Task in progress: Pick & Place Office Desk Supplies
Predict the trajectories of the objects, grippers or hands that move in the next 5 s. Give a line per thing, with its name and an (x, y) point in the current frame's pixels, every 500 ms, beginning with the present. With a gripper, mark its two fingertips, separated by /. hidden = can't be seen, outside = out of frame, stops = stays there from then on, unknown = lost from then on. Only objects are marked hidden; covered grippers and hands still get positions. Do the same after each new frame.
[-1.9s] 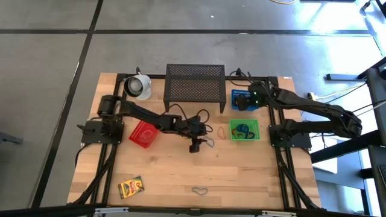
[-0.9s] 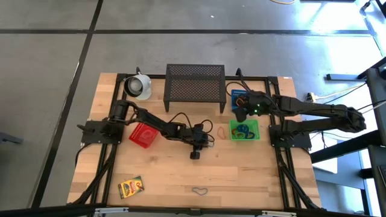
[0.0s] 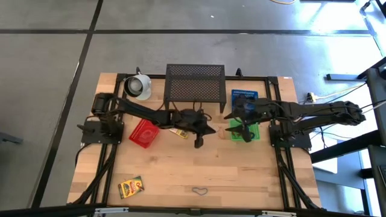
light blue-gray elastic band: (215, 130) (220, 125) (223, 120) (224, 116) (224, 113) (232, 106) (241, 102) hidden hidden hidden hidden
robot's left gripper: (215, 133)/(215, 133) (222, 124)/(222, 124) (222, 121)/(222, 121) (222, 116)/(222, 116) (221, 114)/(221, 116) (220, 106)/(220, 113) (219, 100)/(220, 107) (214, 109)/(217, 116) (213, 122)/(212, 130) (219, 134)/(217, 142) (220, 134)/(219, 141)
robot's right gripper: (225, 130)/(224, 119) (219, 127)/(218, 116) (219, 127)/(218, 117) (218, 121)/(218, 119) (219, 115)/(219, 115) (232, 106)/(232, 106) (247, 97)/(247, 97) (247, 100)/(248, 99) (243, 100)/(252, 96) (243, 96)/(252, 92) (243, 101)/(252, 97)

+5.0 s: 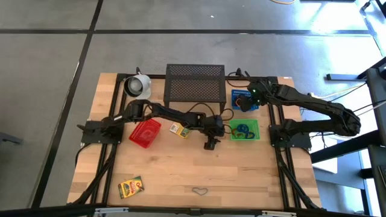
orange elastic band: (221, 133) (221, 133) (221, 133) hidden (224, 128) (225, 123) (226, 120) (232, 113) (237, 107) (239, 104) (239, 102)
robot's left gripper: (220, 134)/(219, 141) (214, 137)/(214, 139) (216, 138)/(216, 138) (223, 134)/(223, 134) (227, 131)/(227, 131) (226, 123)/(226, 123) (225, 120)/(225, 120) (225, 116)/(225, 116) (221, 106)/(222, 114) (220, 104)/(222, 112) (215, 114)/(217, 122)
robot's right gripper: (243, 101)/(252, 97) (240, 104)/(249, 99) (238, 102)/(245, 96) (233, 122)/(236, 112) (225, 133)/(223, 121) (224, 131)/(223, 119) (223, 124)/(223, 120) (224, 121)/(224, 121) (242, 104)/(242, 104) (245, 99)/(245, 98) (242, 99)/(249, 97)

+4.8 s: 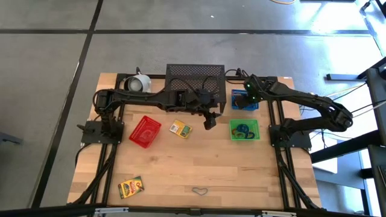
gray elastic band: (200, 191) (200, 191) (200, 191) (200, 191) (200, 191) (206, 185) (212, 180) (216, 165) (219, 148) (221, 135) (225, 126)
robot's left gripper: (218, 107)/(221, 115) (210, 124)/(211, 132) (205, 153)/(206, 162) (200, 180)/(199, 190) (198, 186)/(195, 194) (194, 188)/(193, 189) (205, 178)/(205, 178) (213, 151)/(213, 151) (220, 135)/(220, 135) (220, 131)/(220, 131) (220, 127)/(221, 128)
robot's right gripper: (243, 100)/(247, 98) (238, 102)/(246, 99) (232, 123)/(237, 118) (234, 138)/(237, 131) (234, 139)/(238, 133) (234, 139)/(238, 133) (234, 140)/(237, 133) (228, 147)/(229, 140) (223, 145)/(223, 138) (221, 139)/(221, 133) (221, 128)/(221, 128)

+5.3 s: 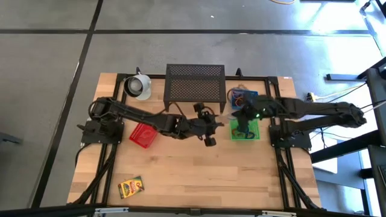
gray elastic band: (232, 117) (239, 101) stops
robot's left gripper: (219, 117)/(221, 123) (216, 103)/(220, 109) (208, 97)/(211, 103) (190, 118)/(193, 125) (185, 136)/(188, 145) (185, 130)/(190, 136) (185, 131)/(189, 134) (187, 135)/(187, 135) (186, 131)/(186, 131) (156, 125)/(156, 125) (150, 128)/(150, 128)
robot's right gripper: (230, 116)/(230, 116) (246, 100)/(246, 100) (246, 98)/(249, 97) (243, 96)/(252, 94) (238, 103)/(246, 99) (234, 113)/(240, 108) (234, 114)/(240, 110) (234, 114)/(239, 111) (233, 115)/(237, 113) stops

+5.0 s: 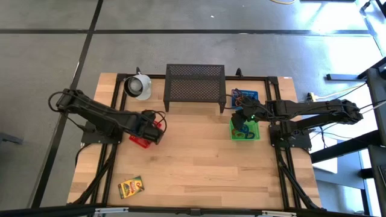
large yellow crayon box: (131, 187) (131, 187) (131, 187) (131, 187) (131, 187) hidden hidden hidden (156, 165) stops
robot's left gripper: (150, 128)/(150, 128) (147, 127)/(147, 127) (146, 126)/(150, 129) (149, 145)/(154, 149) (121, 181)/(129, 186) (119, 190)/(127, 194) (136, 187)/(143, 192) (156, 172)/(161, 178) (142, 174)/(149, 176) (146, 173)/(152, 175) (141, 173)/(148, 175)

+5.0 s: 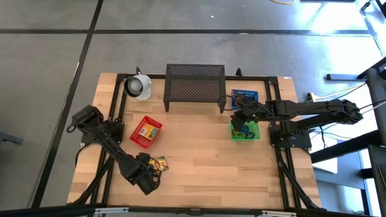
large yellow crayon box: (156, 166) (162, 165) (164, 166) (169, 167) (175, 166) (177, 165) (178, 165) (181, 162) (190, 152) stops
robot's left gripper: (141, 173)/(148, 175) (148, 171)/(153, 172) (151, 167)/(153, 168) (158, 166)/(158, 166) (166, 160)/(166, 160) (170, 157)/(170, 157) (166, 174)/(169, 178) (177, 164)/(180, 168) (184, 153)/(186, 158) (183, 137)/(187, 142) (186, 138)/(189, 143)
robot's right gripper: (231, 116)/(234, 114) (231, 116)/(234, 113) (230, 116)/(233, 113) (220, 129)/(222, 125) (212, 159)/(213, 154) (202, 179)/(202, 175) (200, 178)/(200, 173) (200, 173)/(200, 167) (201, 171)/(202, 166) (201, 171)/(202, 166) (198, 164)/(200, 159)

